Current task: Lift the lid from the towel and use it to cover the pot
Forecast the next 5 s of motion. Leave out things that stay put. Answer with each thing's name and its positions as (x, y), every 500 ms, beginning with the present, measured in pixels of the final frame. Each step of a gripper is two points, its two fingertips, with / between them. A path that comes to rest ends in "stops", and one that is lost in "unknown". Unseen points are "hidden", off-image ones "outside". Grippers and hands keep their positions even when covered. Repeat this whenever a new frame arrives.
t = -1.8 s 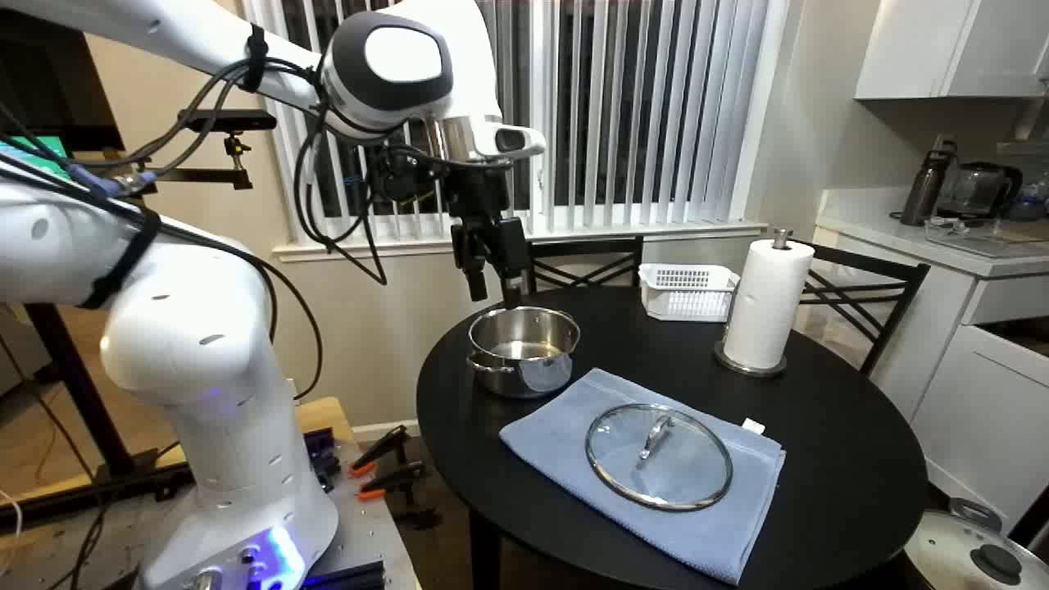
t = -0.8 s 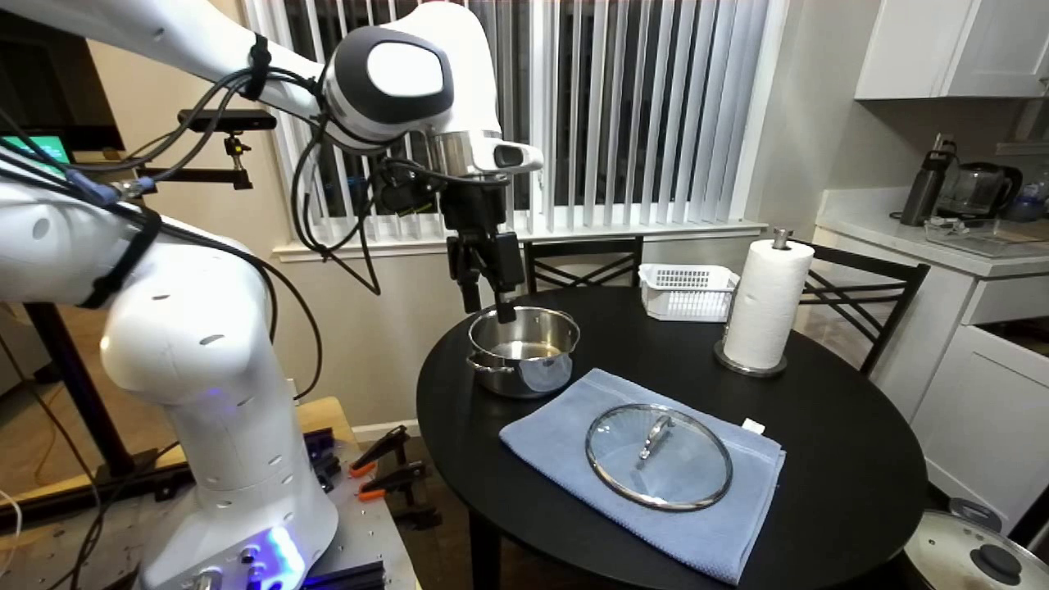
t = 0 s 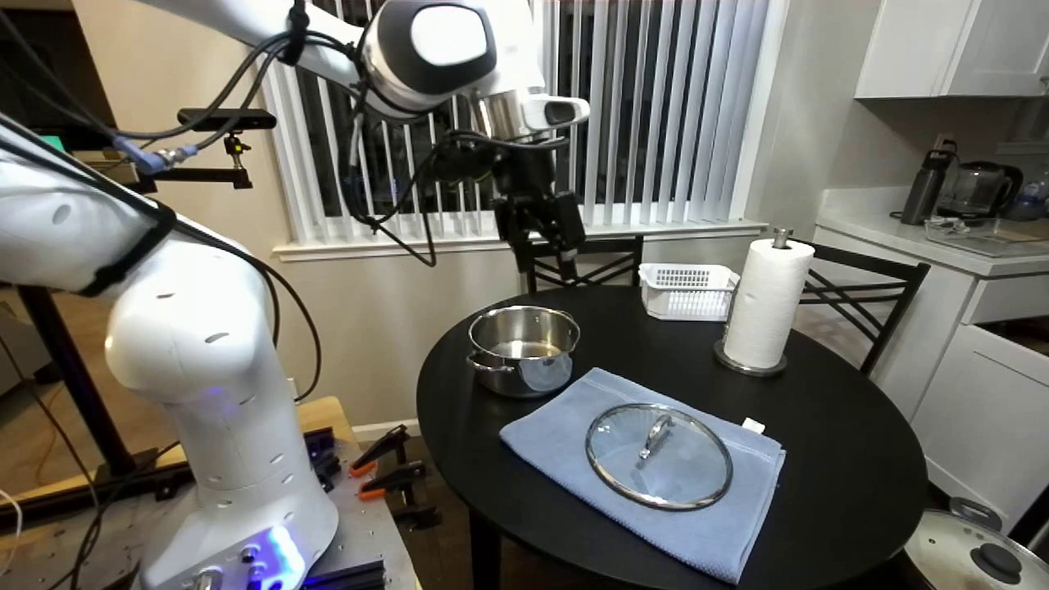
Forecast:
gripper: (568, 280)/(529, 273) (650, 258)/(601, 257) (690, 299)/(635, 294) (687, 293)/(633, 289) (687, 293)/(633, 289) (687, 293)/(633, 289) (689, 295)/(635, 292) (712, 351)/(654, 345) (716, 376)/(659, 370) (710, 376)/(655, 370) (686, 393)/(637, 378)

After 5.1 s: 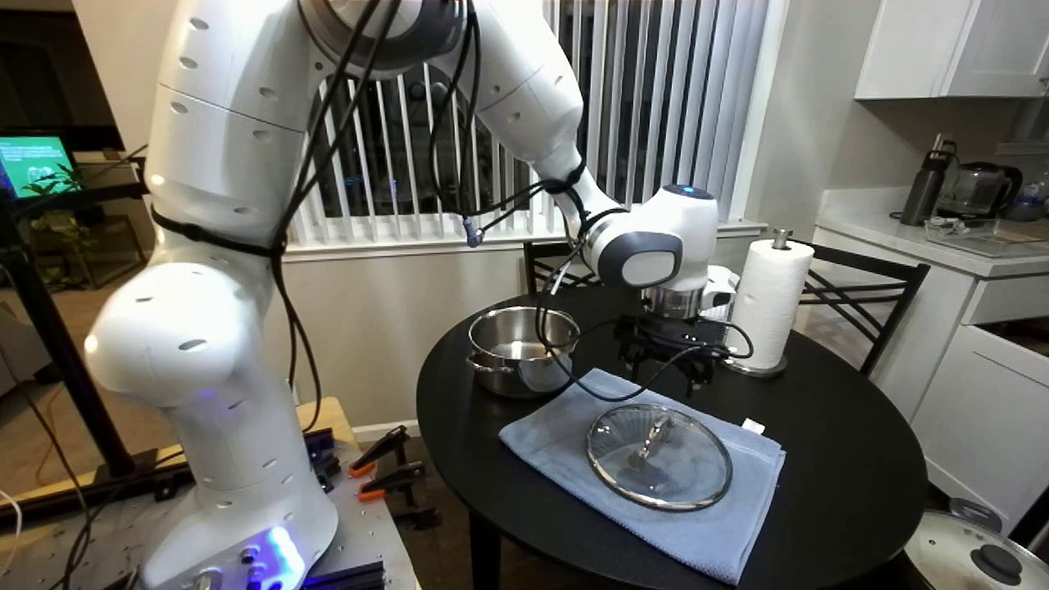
glass pot lid: (659, 454) (659, 454) (659, 454) (659, 454) (660, 450) (652, 425) (644, 399) (626, 374) (585, 350) (545, 334) (525, 329)
gripper: (686, 397)/(637, 381) (691, 431)/(642, 411) (689, 442)/(640, 423) (679, 442)/(646, 429) (665, 435)/(655, 432) (678, 423)/(673, 421) (665, 392)/(660, 391) (627, 350)/(622, 350) (585, 321)/(580, 322) (548, 318)/(543, 318) (525, 318)/(521, 318)

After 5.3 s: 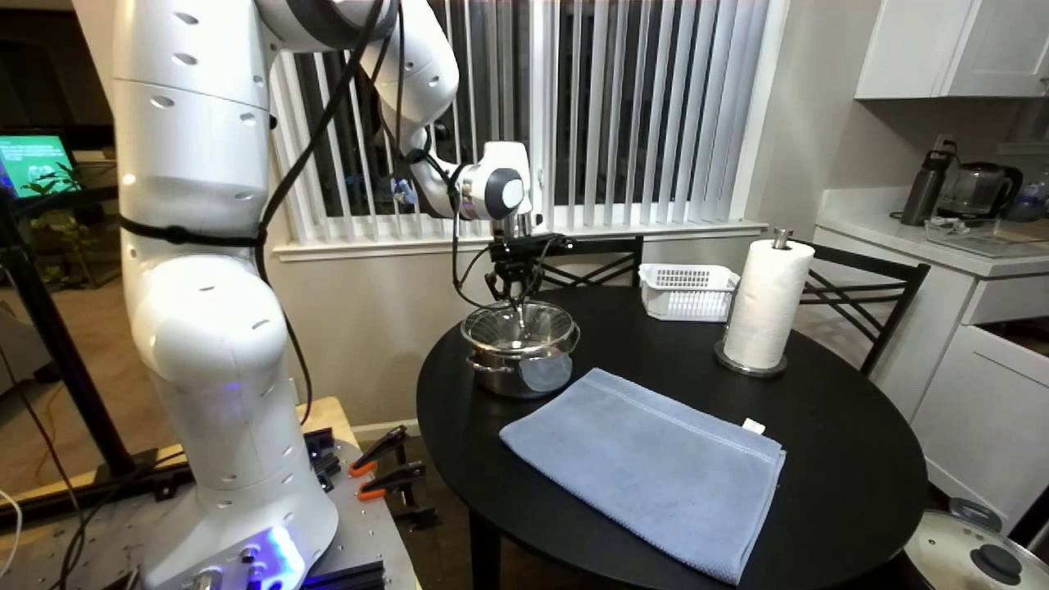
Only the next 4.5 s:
gripper: (520, 311)/(516, 312) (529, 306)/(525, 307) (534, 316)/(530, 317) (533, 317)/(529, 317) (525, 314)/(521, 314) (528, 312)/(524, 313) (528, 317)/(524, 318) (537, 312)/(523, 314) (552, 302)/(520, 306) (555, 290)/(518, 296)

